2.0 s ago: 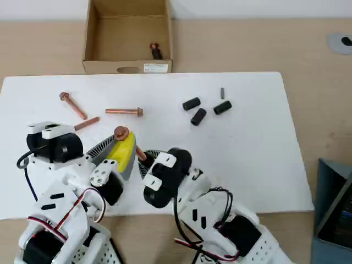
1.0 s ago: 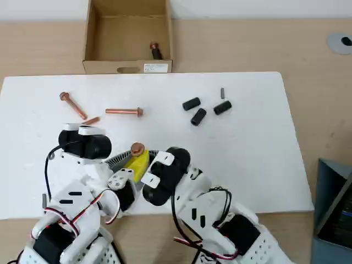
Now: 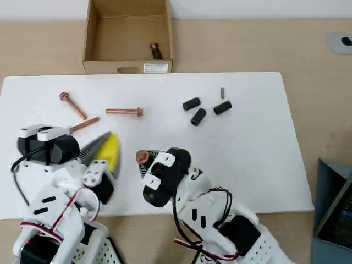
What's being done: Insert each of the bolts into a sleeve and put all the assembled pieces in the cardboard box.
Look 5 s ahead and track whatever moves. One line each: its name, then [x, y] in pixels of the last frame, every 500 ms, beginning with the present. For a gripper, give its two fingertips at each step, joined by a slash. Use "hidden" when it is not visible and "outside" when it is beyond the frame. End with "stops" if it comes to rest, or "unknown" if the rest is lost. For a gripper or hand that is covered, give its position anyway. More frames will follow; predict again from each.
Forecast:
copper bolt: [151, 166] [174, 148] [171, 105] hidden hidden hidden hidden hidden hidden [148, 49] [148, 49]
black sleeve: [150, 164] [174, 148] [171, 106] hidden hidden hidden hidden hidden hidden [149, 55] [149, 55]
left gripper: [111, 133]/[116, 134] [70, 143]/[74, 144] [76, 159]/[80, 159] stops
right gripper: [142, 162]/[152, 152] [165, 145]/[178, 137] [163, 105]/[175, 100] [149, 53]/[159, 48] [137, 34]/[147, 29] [142, 52]/[151, 47] [142, 52]/[156, 44] [143, 50]/[157, 41] [147, 43]/[162, 34] [158, 39]/[175, 31] [179, 53]/[196, 47]

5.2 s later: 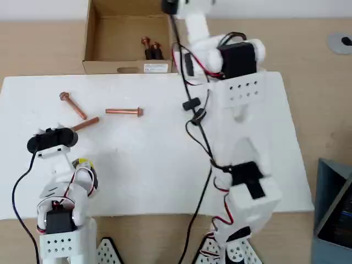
black sleeve: [199, 117] [199, 117] [199, 117] [199, 117] [199, 117] [198, 115] [197, 97] [197, 79] hidden [227, 146] [226, 153]
left gripper: [77, 160]/[81, 160] [77, 160]/[81, 160] [77, 160]/[81, 160] [77, 160]/[81, 160] [77, 160]/[81, 160] [77, 160]/[81, 160] [77, 160]/[81, 160] [77, 160]/[81, 160] [76, 159]/[80, 159] [71, 154]/[75, 154] [62, 134]/[67, 132]
right gripper: [188, 61]/[205, 56] [201, 97]/[218, 99] [193, 111]/[210, 115] [191, 114]/[207, 119] [192, 114]/[205, 119] [193, 113]/[203, 117] [192, 94]/[203, 98] [200, 90]/[211, 93] [217, 122]/[229, 125] [220, 148]/[234, 149] [220, 155]/[233, 157]

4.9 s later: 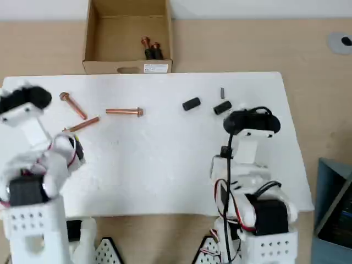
copper bolt: [73, 106] [73, 106] [73, 105] [73, 105] [74, 105] [72, 108] [69, 82] [68, 95] [69, 119] [76, 132] [85, 137]
black sleeve: [226, 153] [227, 153] [227, 152] [226, 151] [226, 150] [226, 150] [226, 150] [220, 148] [212, 146] [190, 145] [160, 145]
left gripper: [65, 140]/[69, 139] [51, 109]/[59, 104] [53, 104]/[61, 97] [58, 105]/[67, 97] [63, 106]/[73, 97] [65, 106]/[72, 100] [61, 77]/[68, 73] [61, 86]/[68, 82] [61, 105]/[69, 102] [66, 118]/[75, 115] [74, 127]/[84, 123]
right gripper: [219, 156]/[233, 157] [220, 155]/[234, 156] [220, 154]/[233, 155] [220, 153]/[233, 155] [220, 152]/[233, 154] [219, 152]/[233, 153] [219, 152]/[233, 153] [212, 150]/[226, 150] [204, 147]/[217, 145] [183, 148]/[196, 143] [154, 150]/[166, 142]

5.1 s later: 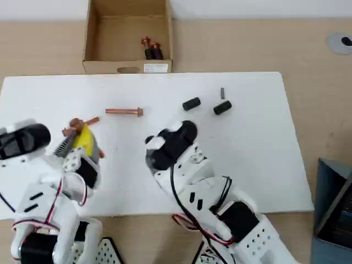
copper bolt: [87, 138] [107, 131] [108, 131] [121, 136] [123, 136] [126, 138] [133, 146] [140, 153] [147, 154] [155, 151] hidden
black sleeve: [154, 145] [141, 155] [141, 156] [141, 156] [141, 156] [141, 156] hidden hidden hidden hidden hidden
left gripper: [76, 129]/[85, 125] [93, 124]/[105, 119] [94, 124]/[105, 118] [108, 127]/[119, 123] [110, 125]/[121, 121] [113, 128]/[125, 123] [115, 134]/[133, 130] [117, 140]/[141, 137] [101, 139]/[119, 138] [72, 134]/[77, 135] [78, 155]/[82, 155]
right gripper: [149, 150]/[160, 142] [138, 160]/[149, 151] [137, 161]/[148, 151] [137, 161]/[148, 151] [137, 161]/[148, 151] [137, 161]/[148, 151] [137, 161]/[148, 152] [137, 161]/[148, 152] [142, 158]/[152, 149] [149, 153]/[160, 145] [162, 130]/[174, 123]

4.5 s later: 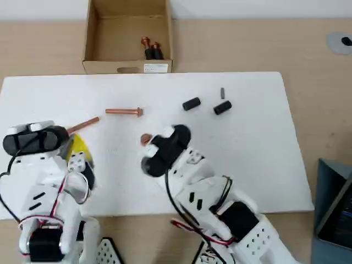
black sleeve: hidden hidden [161, 92] [141, 53] hidden hidden hidden hidden [130, 69] stops
left gripper: [72, 134]/[77, 135] [78, 155]/[82, 155] [80, 163]/[84, 163] stops
right gripper: [149, 153]/[160, 145] [162, 130]/[174, 123] [155, 96]/[166, 90] [137, 58]/[146, 51] [133, 61]/[139, 52] [131, 68]/[138, 55] [135, 67]/[143, 51] [141, 64]/[150, 49] [147, 62]/[157, 47] [173, 56]/[186, 44] [199, 73]/[214, 70]

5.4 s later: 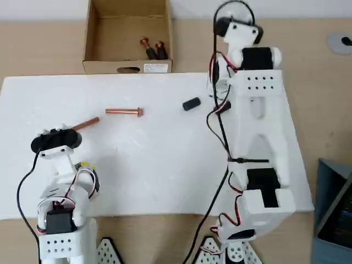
black sleeve: [222, 108] [222, 108] [222, 108] [222, 106] [223, 101] [226, 93] [229, 85] hidden hidden hidden hidden
left gripper: [80, 163]/[84, 163] [80, 163]/[84, 163] [80, 163]/[84, 163] [80, 163]/[84, 163] [80, 163]/[84, 163] [80, 163]/[84, 163] [80, 163]/[84, 163] [79, 162]/[83, 162] [75, 154]/[79, 154] [76, 139]/[80, 140] [102, 126]/[107, 128]
right gripper: [219, 92]/[235, 97] [218, 101]/[232, 110] [217, 101]/[228, 113] [218, 101]/[226, 111] [220, 96]/[227, 105] [223, 88]/[231, 97] [225, 80]/[234, 89] [234, 86]/[244, 93] [242, 127]/[253, 134] [241, 147]/[253, 154] [239, 162]/[251, 167]

